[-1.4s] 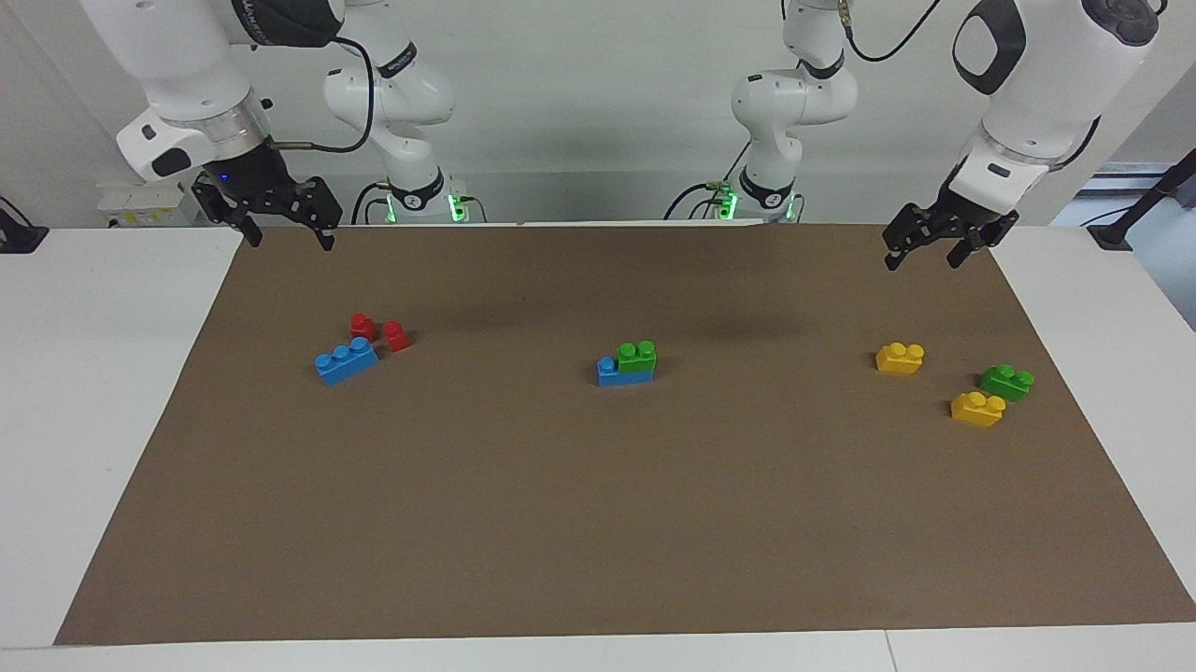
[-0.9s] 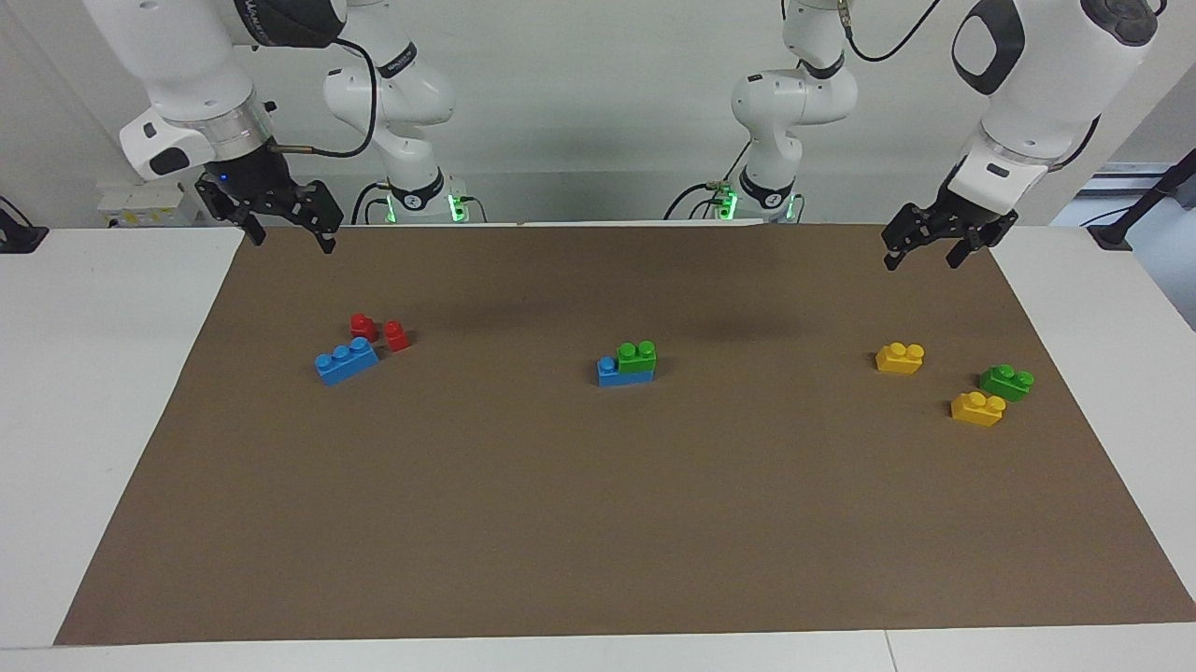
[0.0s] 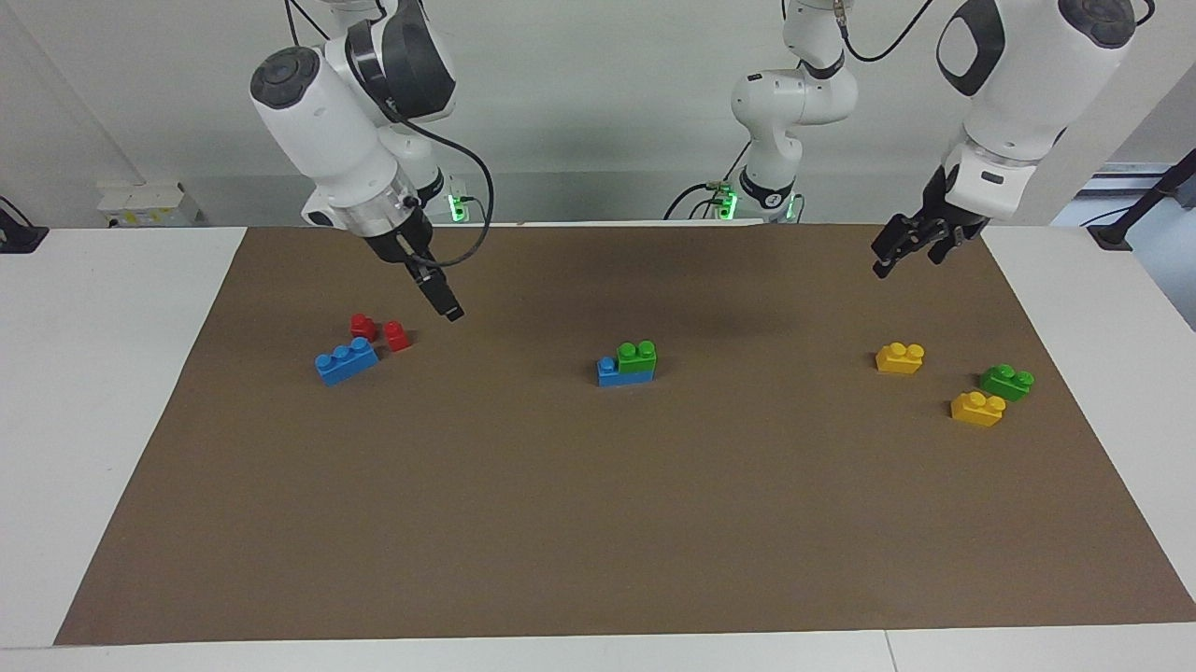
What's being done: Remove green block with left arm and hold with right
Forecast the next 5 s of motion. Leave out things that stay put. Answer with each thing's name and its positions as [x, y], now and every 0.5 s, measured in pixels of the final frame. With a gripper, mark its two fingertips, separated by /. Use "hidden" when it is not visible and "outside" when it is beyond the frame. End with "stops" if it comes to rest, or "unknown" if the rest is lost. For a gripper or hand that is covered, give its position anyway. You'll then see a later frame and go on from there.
green block: [637, 357] [637, 357] [637, 357] [637, 357] [636, 359] [635, 360] [633, 363] [638, 360] [715, 323] [825, 320] [880, 346]
long blue block: [626, 371] [626, 371] [626, 371] [627, 371] [628, 374] [628, 375] [626, 378] [626, 379] [615, 376] [492, 398] [414, 403]
robot's left gripper: [844, 285]/[883, 259] [743, 307]/[749, 266] [681, 335]/[670, 293] [665, 366]/[650, 326] [662, 379]/[645, 340] [661, 381]/[643, 342] [652, 377]/[644, 359] [652, 372]/[646, 358] [735, 333]/[728, 317] [876, 331]/[870, 314] [910, 385]/[905, 368]
robot's right gripper: [477, 300]/[484, 343] [547, 329]/[549, 374] [588, 339]/[591, 382] [601, 349]/[605, 389] [608, 361]/[611, 388] [609, 368]/[611, 383] [608, 371]/[609, 386] [608, 372]/[609, 387] [602, 373]/[604, 388] [444, 404]/[447, 419] [374, 398]/[374, 414]

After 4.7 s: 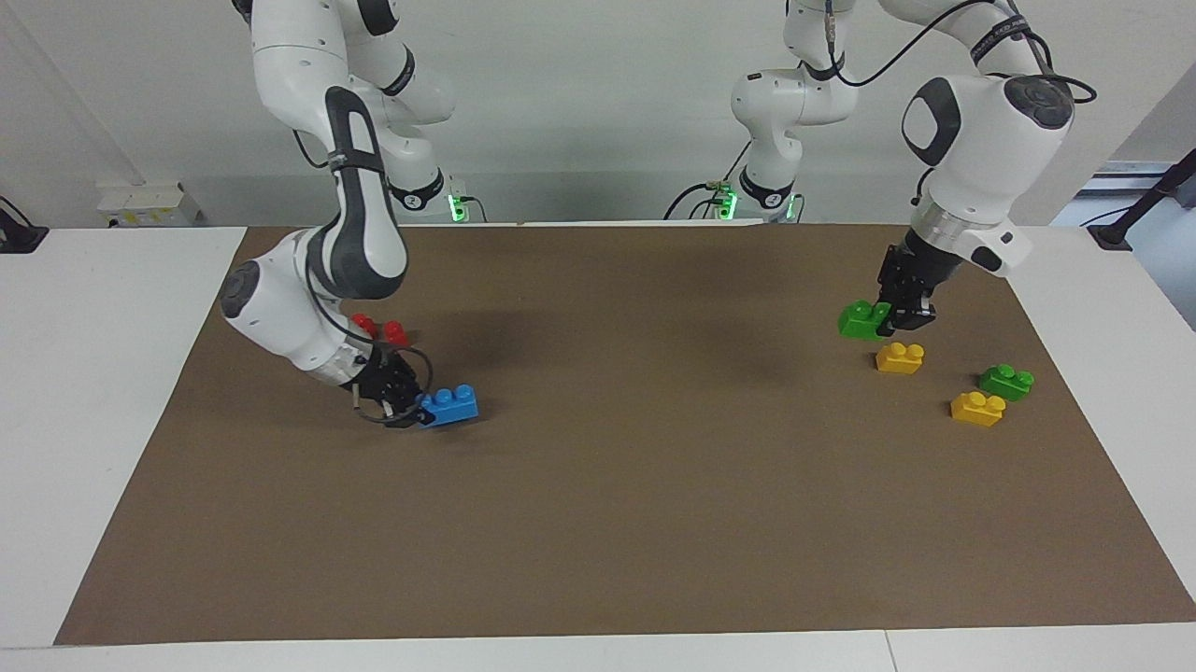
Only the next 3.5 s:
green block: [863, 319] [890, 361] [893, 424] stops
long blue block: [448, 405] [396, 401] [389, 392] stops
robot's left gripper: [899, 340]/[894, 323] [911, 406]/[906, 389] [913, 438]/[909, 421] [911, 448]/[909, 418] [930, 457]/[938, 417] [940, 449]/[952, 410] [949, 379]/[989, 352] [929, 283]/[983, 269]
robot's right gripper: [405, 403]/[406, 418] [369, 397]/[368, 412] [375, 387]/[375, 413] [366, 360]/[371, 402] [334, 348]/[354, 385] [277, 256]/[334, 266] [253, 233]/[319, 237] [247, 235]/[314, 240]

